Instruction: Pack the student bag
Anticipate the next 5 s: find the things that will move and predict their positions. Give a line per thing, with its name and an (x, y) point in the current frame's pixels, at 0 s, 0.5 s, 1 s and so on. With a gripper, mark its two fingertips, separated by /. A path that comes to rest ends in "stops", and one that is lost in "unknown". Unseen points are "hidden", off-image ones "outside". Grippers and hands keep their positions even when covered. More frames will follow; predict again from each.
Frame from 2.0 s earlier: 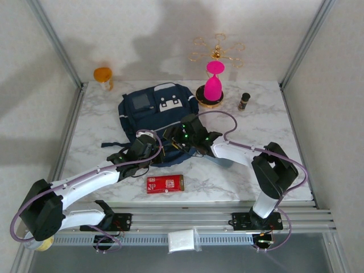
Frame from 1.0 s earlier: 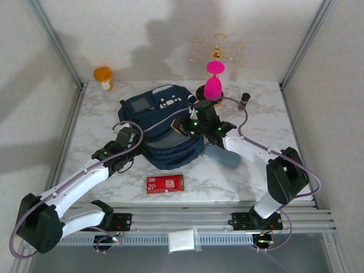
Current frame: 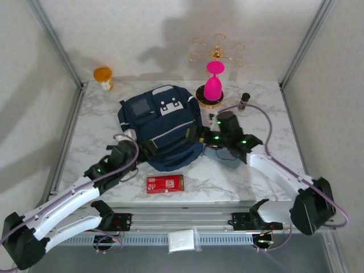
light blue pencil case: (222, 156) (222, 156) (222, 157) (220, 157) (221, 156) (223, 153) (223, 150) stops
robot's left gripper: (145, 148)/(153, 143) (197, 169)/(207, 166) (209, 159)/(216, 156) (209, 152)/(214, 150) (211, 151)/(216, 150) (211, 150)/(218, 148) (185, 131)/(196, 132) (173, 138)/(182, 142) (162, 134)/(172, 139) (155, 137)/(168, 145) (158, 136)/(173, 148)
robot's right gripper: (188, 135)/(200, 140) (219, 138)/(233, 145) (221, 148)/(234, 157) (221, 156)/(233, 165) (222, 159)/(228, 164) (226, 159)/(228, 161) (228, 153)/(229, 155) stops

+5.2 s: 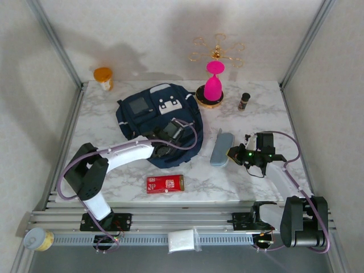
navy blue backpack: (160, 124) (159, 119) (162, 119) (166, 122) (168, 124) (168, 124) (168, 124) (168, 123) (170, 122) stops
light blue pencil case: (222, 149) (222, 149) (217, 142) (197, 122) (187, 110) hidden hidden hidden hidden hidden hidden
robot's left gripper: (159, 132)/(172, 142) (169, 128)/(172, 130) (172, 119)/(172, 119) (175, 109)/(175, 109) (174, 105)/(174, 105) (174, 105)/(174, 105) (180, 114)/(181, 114) (162, 124)/(173, 122) (134, 132)/(143, 125) (139, 135)/(146, 128) (139, 135)/(146, 128)
robot's right gripper: (227, 154)/(227, 155) (227, 154)/(227, 155) (225, 149)/(225, 149) (196, 130)/(196, 130) (171, 117)/(176, 122) (174, 118)/(176, 120) (198, 119)/(201, 121) (195, 134)/(203, 136) (176, 148)/(185, 149) (173, 147)/(183, 147) (154, 150)/(161, 151)

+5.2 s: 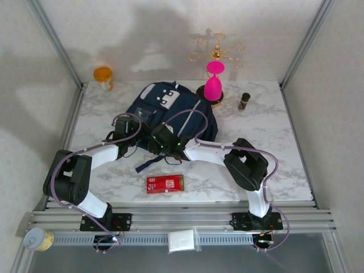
navy blue backpack: (172, 121) (172, 121) (172, 121) (172, 121) (171, 121) (170, 121) (166, 121) (163, 121) (161, 121) (158, 121) (152, 122)
robot's left gripper: (139, 135)/(146, 128) (139, 135)/(147, 129) (139, 135)/(146, 128) (134, 132)/(142, 125) (145, 138)/(150, 131) (162, 146)/(164, 141) (153, 137)/(153, 137) (142, 139)/(147, 131) (161, 154)/(163, 145) (157, 142)/(157, 142) (130, 141)/(134, 132)
robot's right gripper: (152, 147)/(158, 148) (154, 145)/(159, 147) (157, 145)/(158, 145) (165, 149)/(165, 149) (172, 153)/(172, 153) (172, 153)/(172, 153) (179, 152)/(180, 152) (174, 150)/(174, 150) (175, 151)/(175, 151) (180, 148)/(180, 148) (177, 146)/(177, 146)

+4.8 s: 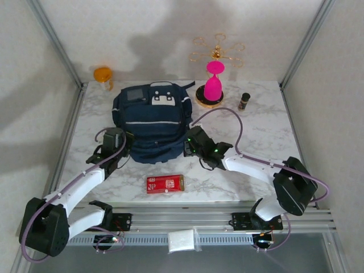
robot's left gripper: (130, 136)/(130, 136) (147, 147)/(150, 138) (138, 148)/(140, 139) (135, 150)/(138, 140) (137, 150)/(139, 141) (143, 143)/(144, 138) (130, 138)/(130, 138) (128, 143)/(132, 133) (147, 145)/(147, 144) (133, 142)/(133, 142) (130, 142)/(130, 142)
robot's right gripper: (187, 143)/(188, 143) (174, 145)/(174, 145) (151, 149)/(159, 145) (156, 149)/(158, 148) (157, 143)/(157, 143) (158, 144)/(158, 144) (172, 144)/(172, 144) (168, 143)/(169, 143) (170, 145)/(170, 144) (174, 132)/(174, 132) (177, 128)/(177, 128)

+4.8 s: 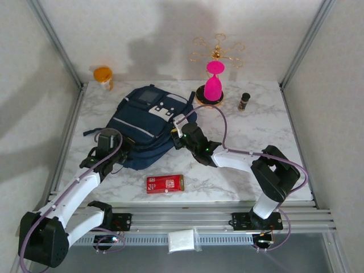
navy blue backpack: (148, 126) (150, 126) (149, 126) (149, 126) (158, 129) (168, 133) stops
robot's left gripper: (130, 142)/(130, 142) (127, 144)/(129, 141) (119, 143)/(124, 136) (122, 137)/(128, 130) (130, 137)/(135, 132) (143, 122)/(150, 117) (148, 144)/(155, 140) (156, 153)/(165, 149) (157, 150)/(165, 146) (158, 149)/(164, 145) (160, 142)/(161, 141)
robot's right gripper: (175, 130)/(176, 130) (174, 130)/(180, 128) (156, 124)/(167, 123) (155, 124)/(163, 124) (163, 127)/(164, 127) (178, 133)/(178, 133) (172, 132)/(172, 132) stops

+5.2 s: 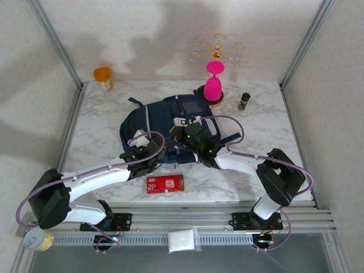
navy blue backpack: (170, 131) (169, 132) (169, 133) (168, 131) (165, 127) (162, 123) (162, 122) (162, 122) (163, 121) (160, 123) (159, 123)
robot's left gripper: (159, 141)/(159, 140) (157, 145)/(157, 144) (150, 147)/(150, 147) (148, 148)/(148, 148) (157, 155)/(157, 155) (140, 144)/(148, 142) (142, 143)/(152, 141) (148, 140)/(156, 140) (153, 140)/(155, 140) (154, 140)/(155, 140) (169, 141)/(169, 141)
robot's right gripper: (172, 131)/(172, 131) (172, 133)/(172, 133) (170, 134)/(170, 135) (175, 131)/(175, 131) (158, 118)/(158, 118) (167, 116)/(167, 116) (167, 116)/(167, 116) (167, 116)/(167, 116) (169, 115)/(169, 115) (171, 114)/(171, 114) (164, 106)/(167, 107)

